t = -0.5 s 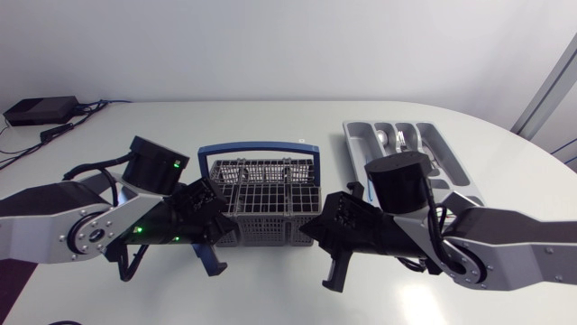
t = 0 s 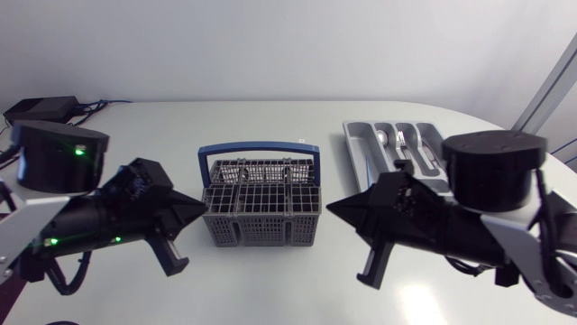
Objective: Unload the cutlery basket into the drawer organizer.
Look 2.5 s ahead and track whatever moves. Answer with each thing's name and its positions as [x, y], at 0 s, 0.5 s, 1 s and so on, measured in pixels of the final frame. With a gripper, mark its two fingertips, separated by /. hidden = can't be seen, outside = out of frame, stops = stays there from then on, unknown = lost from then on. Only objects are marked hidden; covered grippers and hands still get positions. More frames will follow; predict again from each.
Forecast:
robot's left gripper: [206, 215]/[208, 218] [127, 168]/[157, 191] [87, 169]/[131, 184] [75, 183]/[124, 194] [75, 200]/[125, 204] unknown
robot's right gripper: [326, 211]/[326, 211] [420, 165]/[426, 160] [443, 189]/[493, 164] [449, 198]/[505, 182] [452, 200]/[505, 196] unknown

